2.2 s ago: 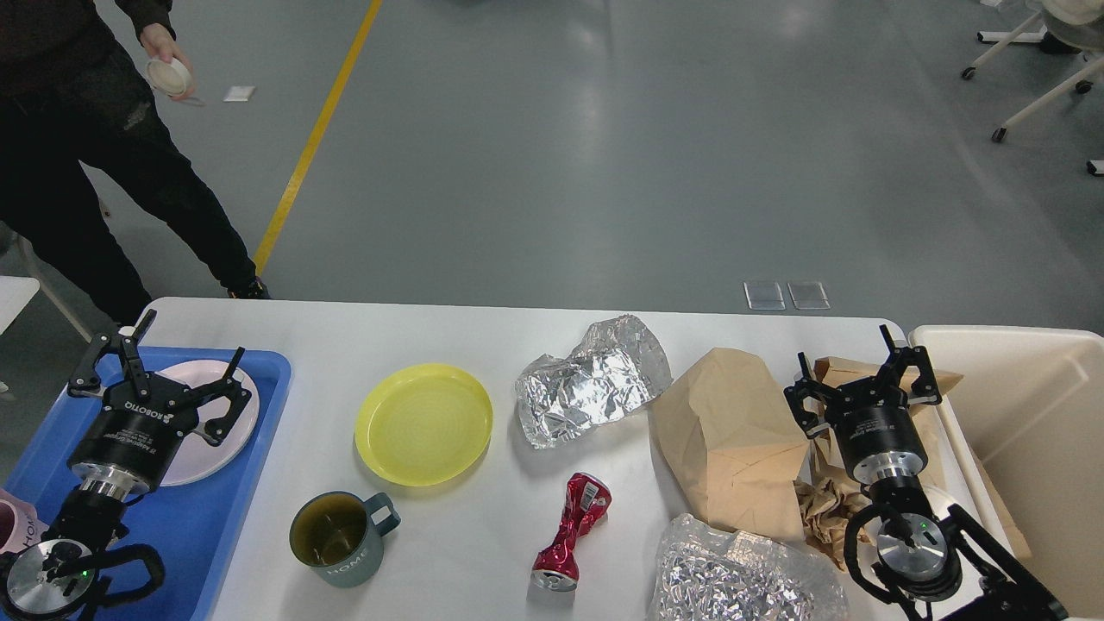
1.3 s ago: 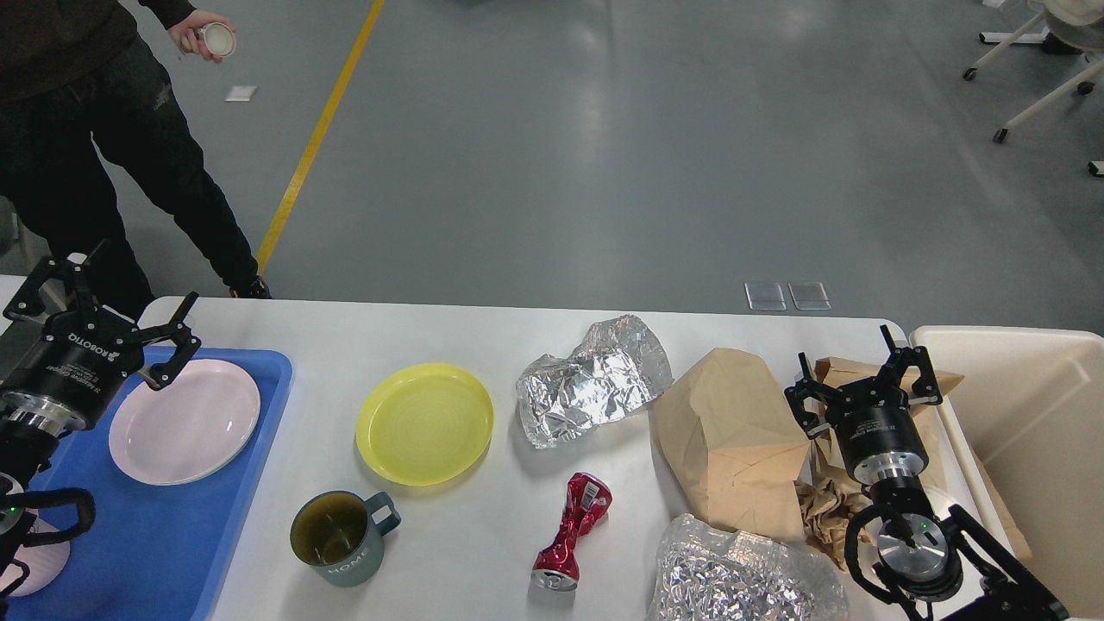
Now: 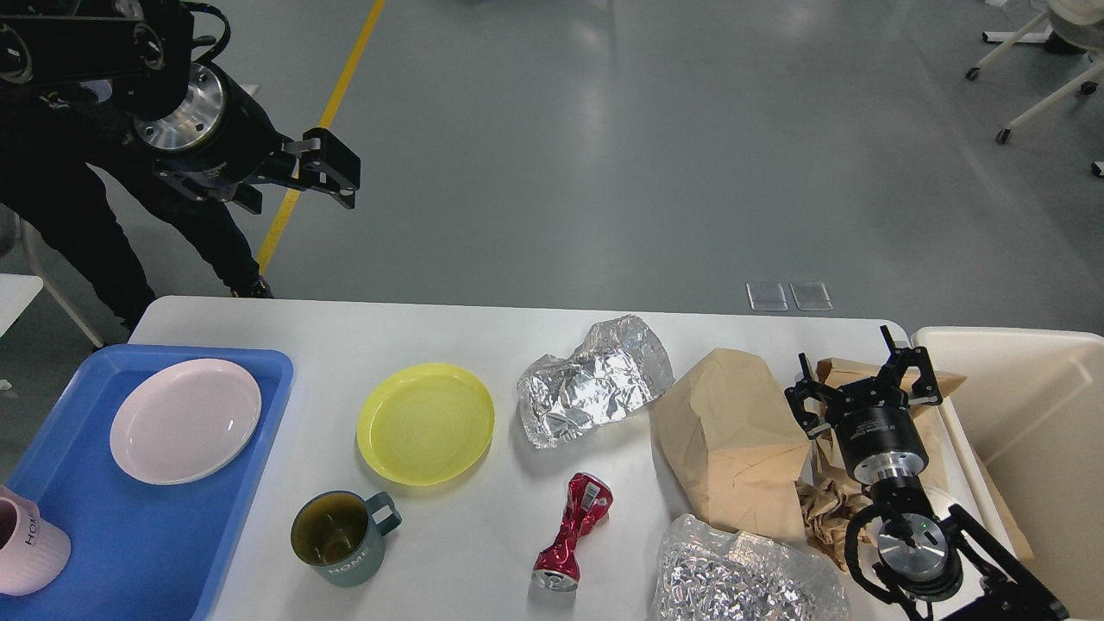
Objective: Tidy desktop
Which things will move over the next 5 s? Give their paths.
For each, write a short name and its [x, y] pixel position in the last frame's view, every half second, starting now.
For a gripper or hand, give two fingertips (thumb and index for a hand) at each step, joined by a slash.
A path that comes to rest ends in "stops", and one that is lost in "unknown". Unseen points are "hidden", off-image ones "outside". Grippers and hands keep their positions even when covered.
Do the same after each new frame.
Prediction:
teal mug: [342, 538] [342, 538] [342, 538] [342, 538] [342, 538] [342, 538] [342, 540] [339, 541] [325, 509] [300, 438] [257, 408]
human hand: outside outside outside outside [171, 125]/[182, 129] [167, 127]/[178, 131] [162, 126]/[172, 129] [159, 113]/[169, 117] [159, 91]/[169, 97] outside outside
robot's left gripper: [346, 194]/[260, 197] [410, 307]/[303, 292] [354, 350]/[241, 356] [331, 426]/[235, 433] [312, 505]/[230, 517] [321, 544]/[245, 558] [329, 541]/[296, 548] [299, 556]/[299, 556] [277, 524]/[277, 524] [265, 449]/[265, 449] [209, 421]/[209, 421]

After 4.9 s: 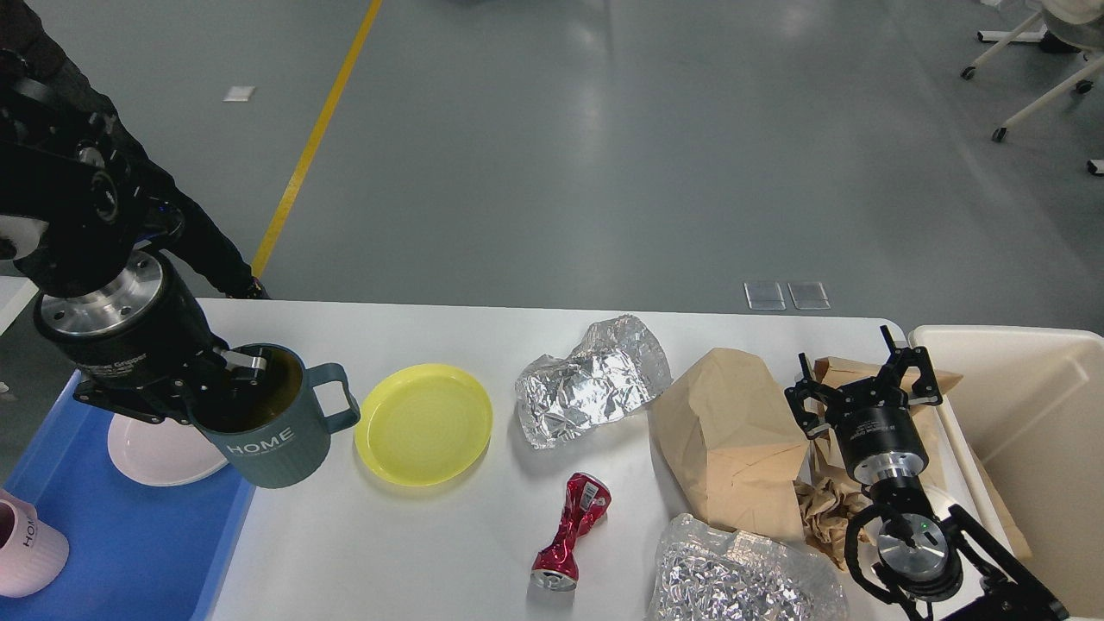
teal mug: [273, 416] [199, 457] [122, 525] [153, 531] stops
human hand: outside outside outside outside [138, 100]/[166, 116] [151, 115]/[176, 127] outside outside outside [81, 105]/[98, 117] [16, 124]/[31, 132]
robot's left gripper: [225, 429]/[225, 429] [113, 484]/[112, 484] [76, 541]/[75, 541] [141, 523]/[61, 551] [99, 510]/[7, 545] [223, 379]/[127, 394] [306, 324]/[200, 339] [277, 391]/[182, 421] [336, 416]/[263, 451] [379, 421]/[324, 459] [363, 428]/[319, 473]

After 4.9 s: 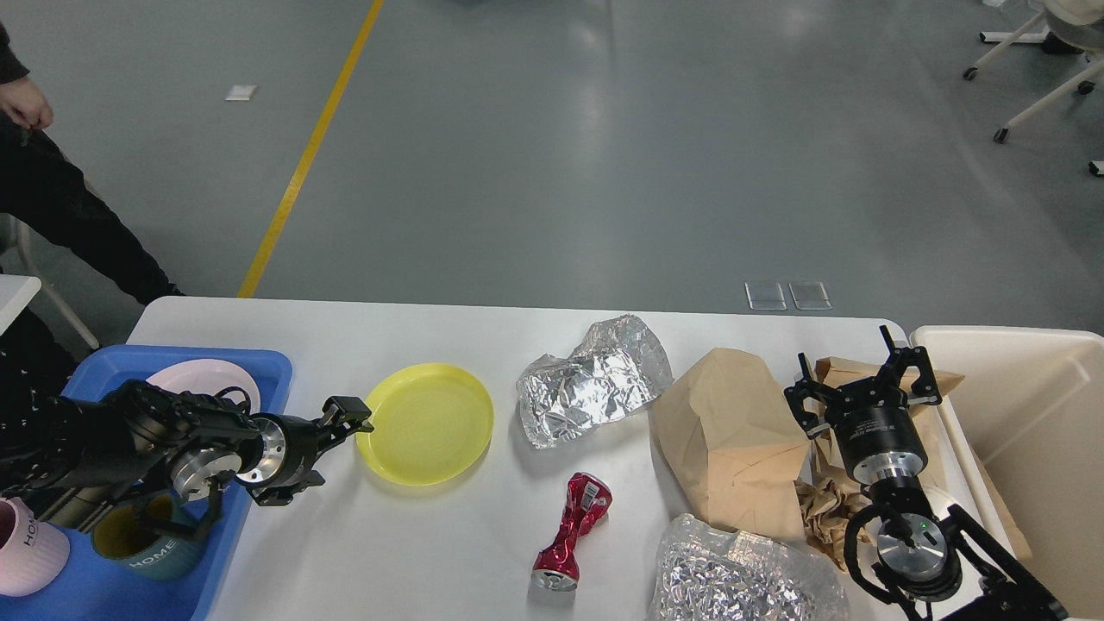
yellow plate: [424, 424] [424, 424] [424, 424] [428, 434] [393, 393] [373, 360] [251, 343] [199, 376] [180, 403] [181, 412] [183, 421]
human hand: [17, 122]/[33, 131] [8, 131]/[19, 137] [4, 137]/[17, 143] [60, 114]/[74, 122] [67, 109]/[81, 119] [33, 124]/[47, 132] [7, 130]/[18, 137] outside outside outside outside
robot's left gripper: [360, 429]/[314, 475] [371, 434]/[345, 460] [374, 455]/[365, 464] [371, 477]/[371, 477] [323, 425]/[323, 425] [299, 387]/[299, 387] [148, 376]/[148, 376] [92, 417]/[92, 417] [109, 447]/[109, 448] [135, 419]/[90, 463] [140, 417]/[86, 469]

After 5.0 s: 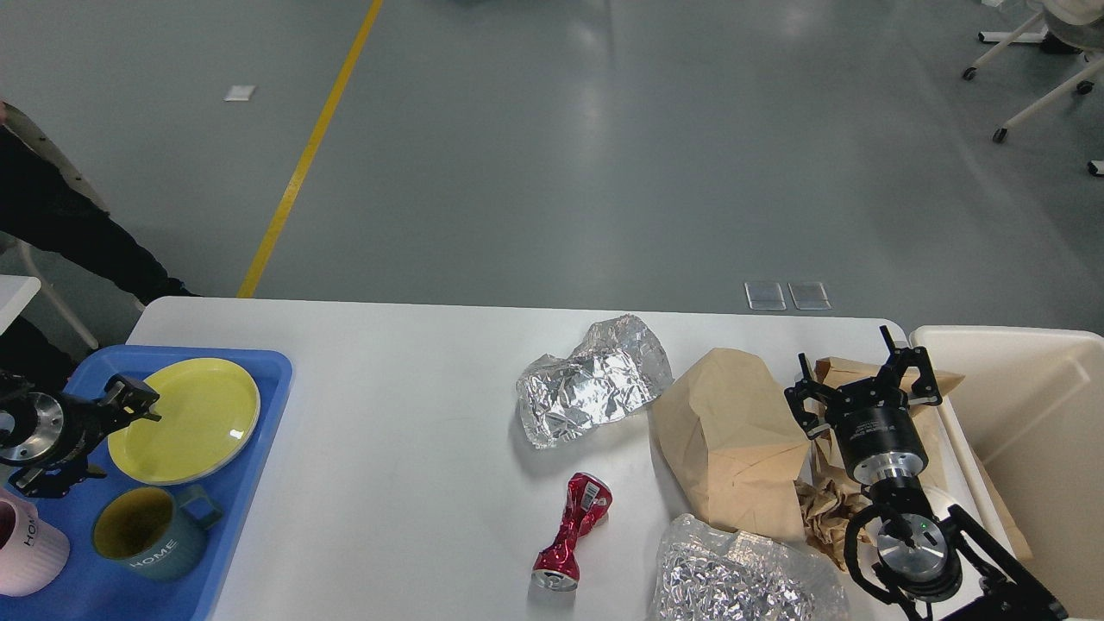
human hand: outside [17, 131]/[31, 138] [68, 114]/[82, 121] [71, 116]/[85, 124] [48, 129]/[62, 137] [15, 143]/[28, 150] outside [133, 76]/[147, 79] [94, 66]/[107, 72] [53, 62]/[67, 70] [117, 60]/[128, 66]
robot's left gripper: [141, 417]/[87, 469] [167, 309]/[132, 371] [187, 178]/[195, 250] [141, 110]/[215, 177] [159, 225]/[237, 273] [127, 221]/[211, 266] [121, 230]/[207, 270] [117, 232]/[204, 270] [117, 245]/[205, 271] [199, 295]/[274, 317] [200, 292]/[275, 318]

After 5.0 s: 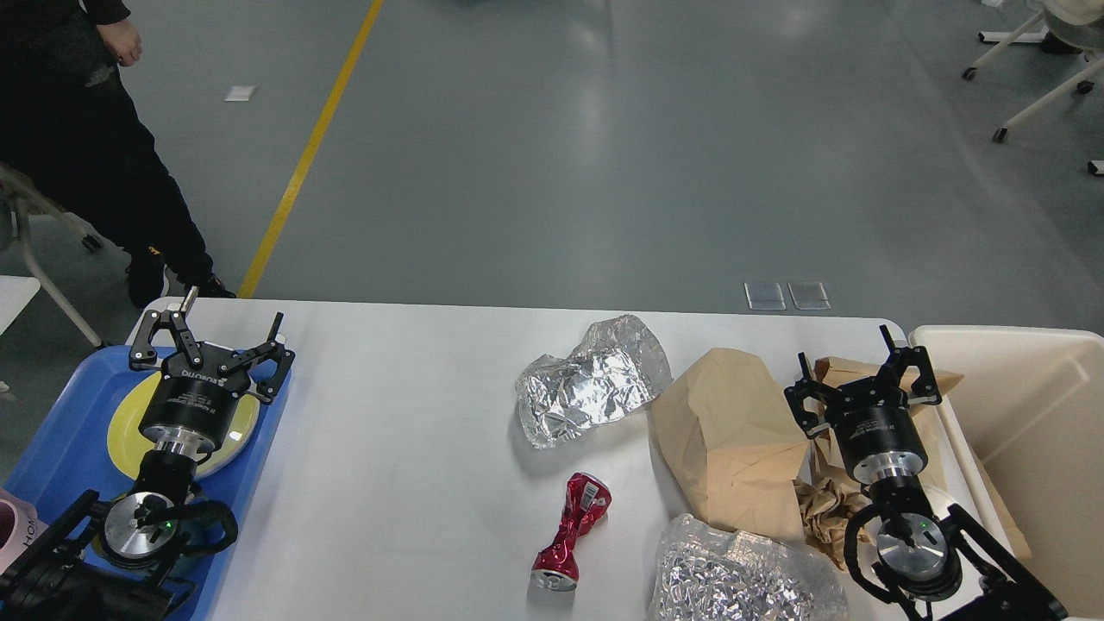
human hand: [119, 60]/[129, 66] [140, 122]/[153, 131] [107, 126]/[123, 133] [85, 138]/[99, 145] [63, 153]/[79, 158] [59, 158]/[74, 164] [58, 166]/[74, 171] [55, 173]/[71, 179] stops
robot's right gripper: [882, 317]/[808, 342] [882, 316]/[808, 342] [882, 316]/[808, 342] [881, 309]/[808, 336] [917, 263]/[840, 292] [884, 294]/[815, 329] [870, 278]/[805, 319] [853, 240]/[796, 292] [763, 224]/[783, 283] [758, 314]/[837, 330] [804, 392]/[909, 389]

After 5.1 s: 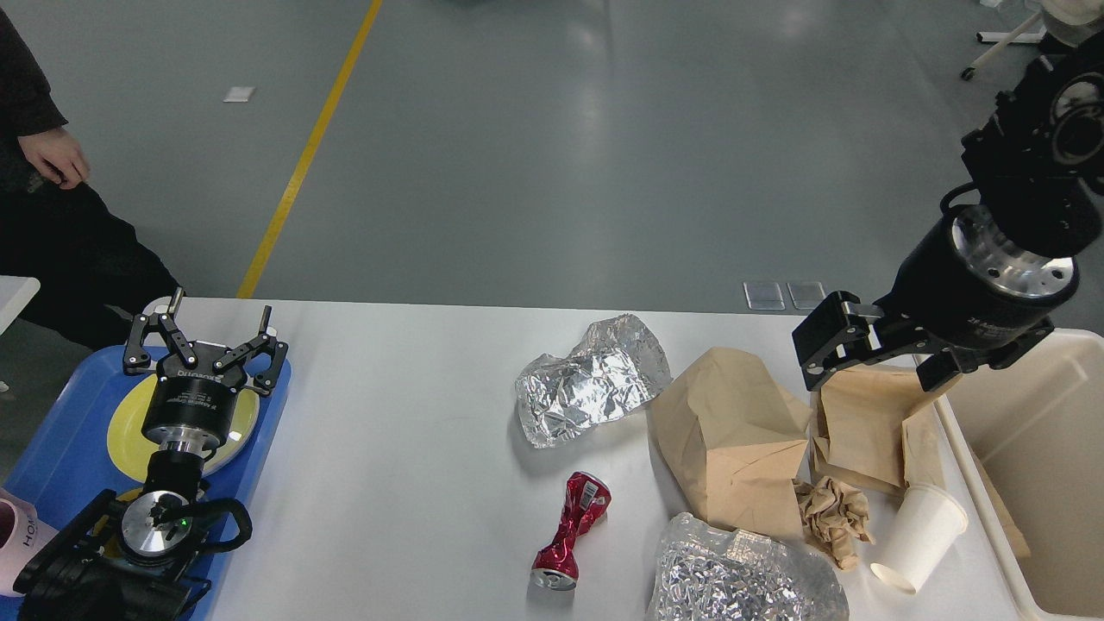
large brown paper bag: [731, 443] [731, 443] [731, 443] [723, 463] [721, 472] [718, 481] [715, 464] [732, 405] [834, 355] [1013, 374] [1099, 467]
crumpled aluminium foil sheet: [747, 578] [747, 578] [747, 578] [742, 593] [741, 596] [738, 600] stops
human hand: [55, 181]/[71, 188] [50, 185]/[66, 191] [30, 195]/[43, 202] outside outside outside outside outside outside [114, 164]/[136, 171] [125, 127]/[146, 136]
robot's right gripper: [805, 387]/[909, 385] [789, 367]/[876, 375] [741, 424]/[815, 436] [717, 439]/[781, 452] [749, 467]/[749, 467] [748, 480]/[748, 480] [742, 477]/[742, 477] [773, 398]/[773, 398] [879, 337]/[879, 337] [1086, 330]/[1086, 330] outside

